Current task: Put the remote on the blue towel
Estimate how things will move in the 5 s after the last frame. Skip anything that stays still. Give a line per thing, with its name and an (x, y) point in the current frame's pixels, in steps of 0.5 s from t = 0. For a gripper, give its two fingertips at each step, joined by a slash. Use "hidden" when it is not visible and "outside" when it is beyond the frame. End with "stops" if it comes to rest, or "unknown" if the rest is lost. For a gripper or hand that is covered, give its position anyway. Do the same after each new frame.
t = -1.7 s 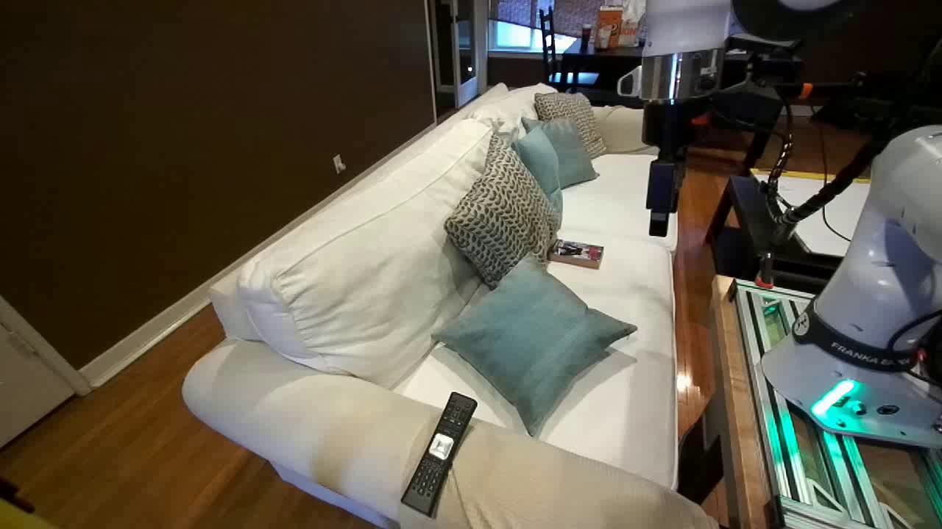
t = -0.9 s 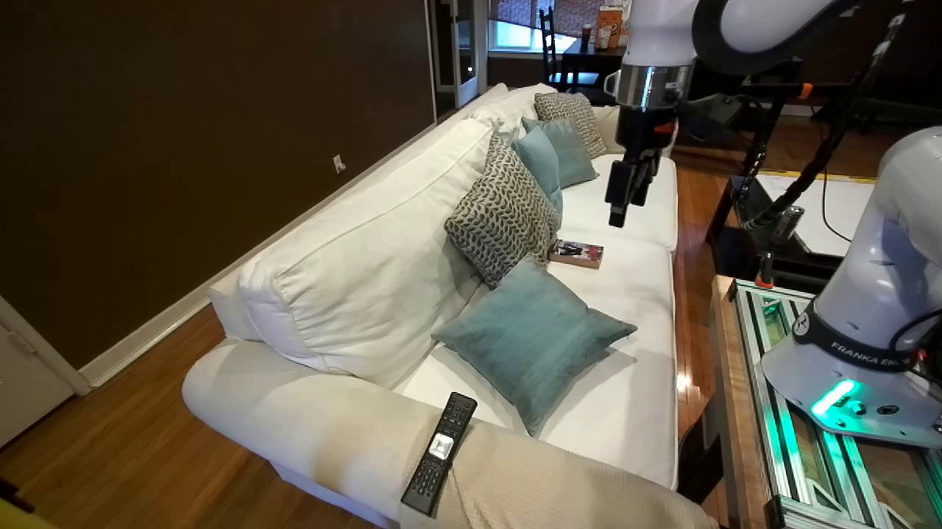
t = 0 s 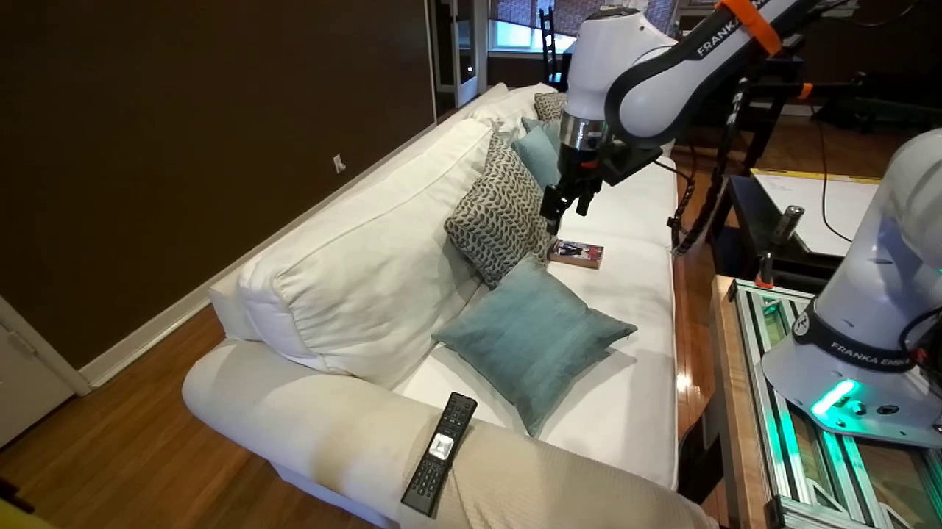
blue pillow: (531, 339) (531, 339) (531, 339) (531, 339) (531, 340) (531, 341) (531, 342) (532, 342) (543, 330) (562, 304) (581, 278)
gripper: (579, 214)/(553, 232) (576, 238)/(548, 252) (556, 260)/(527, 270) (551, 273)/(523, 283) (546, 280)/(519, 291) (534, 291)/(517, 298) (525, 297)/(522, 298) (526, 292)/(524, 293) (535, 280)/(534, 281) (543, 249)/(542, 250) (581, 221)/(580, 223)

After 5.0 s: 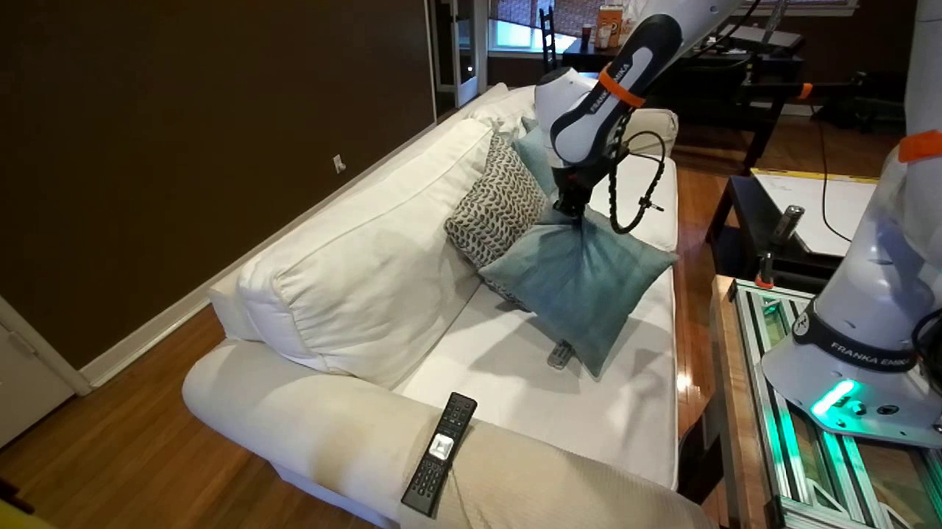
blue pillow: (581, 278) (588, 276) (594, 275) stops
gripper: (581, 221)/(580, 223) (606, 209)/(604, 211) (609, 210)/(607, 212) (595, 204)/(582, 216) (576, 230)/(548, 242) (581, 270)/(549, 275) (588, 280)/(555, 282) (592, 294)/(558, 291) (619, 316)/(583, 314) (622, 313)/(586, 312) (618, 308)/(584, 308)

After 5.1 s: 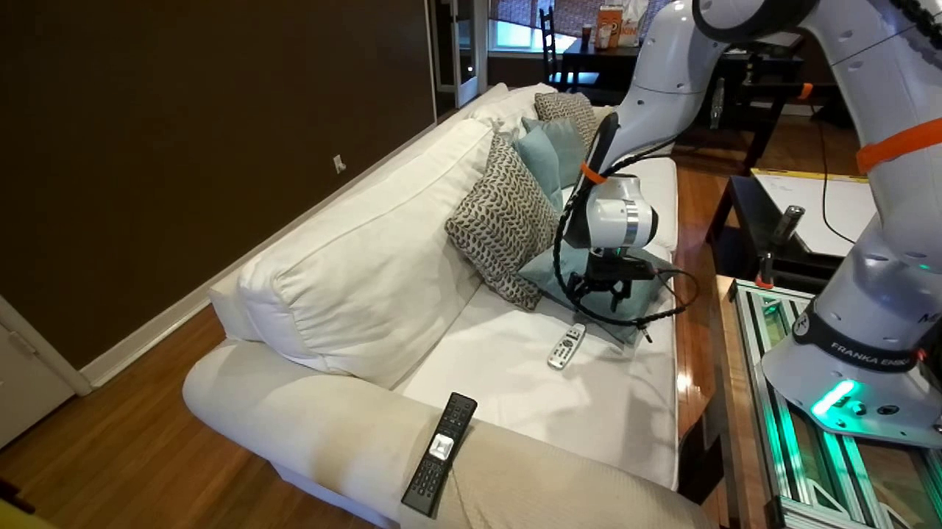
gripper: (613, 310)/(579, 310) (588, 334)/(555, 336) (585, 347)/(552, 348) (586, 347)/(553, 350) (575, 349)/(557, 350) (570, 350)/(562, 351) (579, 341)/(554, 343) (586, 322)/(555, 326) (578, 322)/(547, 327) (568, 324)/(537, 329) (579, 338)/(549, 345)

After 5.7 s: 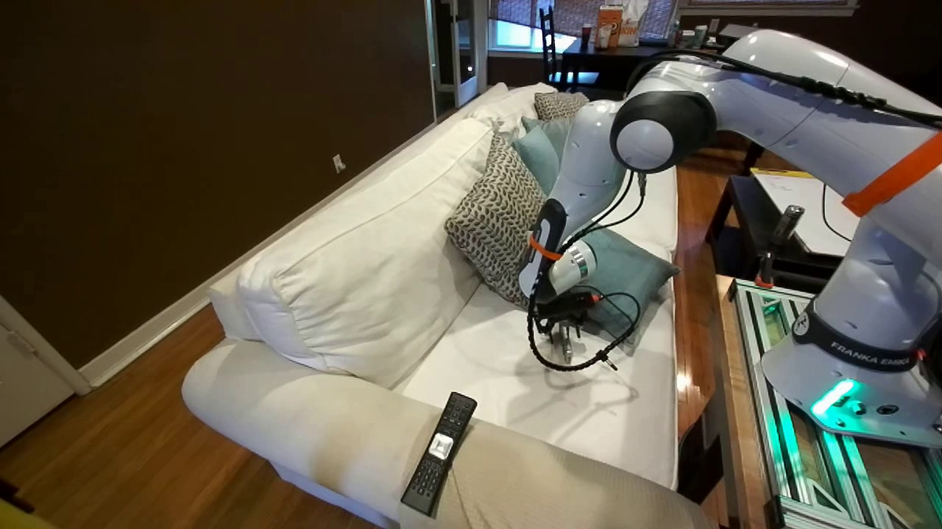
silver remote control: (565, 341) (565, 341) (569, 331) (578, 291) (571, 262) (575, 253) (582, 247) (588, 241) (587, 251) stops
gripper: (579, 335)/(553, 341) (569, 338)/(561, 340) (572, 331)/(563, 333) (583, 286)/(574, 285) (574, 255)/(566, 253) (575, 253)/(566, 251) (603, 239)/(596, 236) (596, 235)/(589, 231) (591, 250)/(583, 245) (613, 248)/(589, 236) (614, 236)/(585, 226)

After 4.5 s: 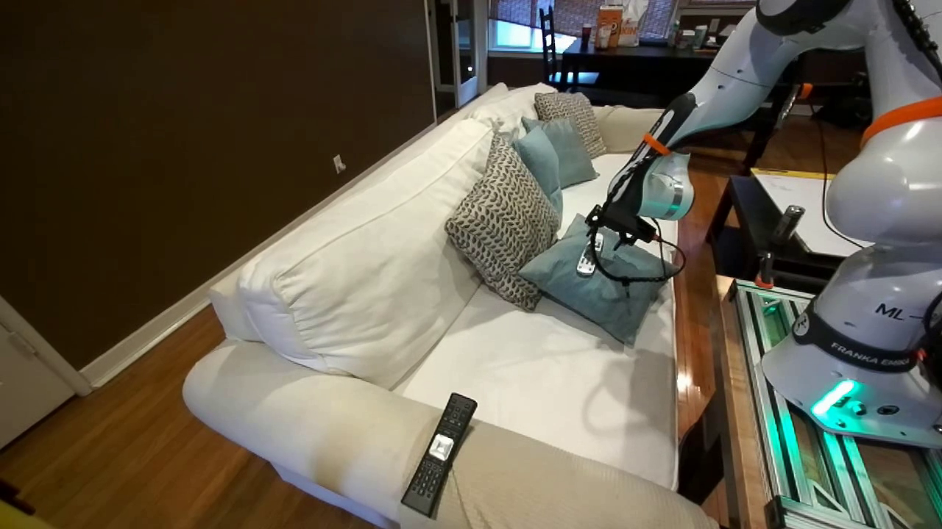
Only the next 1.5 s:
gripper: (614, 247)/(589, 235) (615, 235)/(585, 226) (634, 207)/(600, 206) (642, 197)/(608, 199)

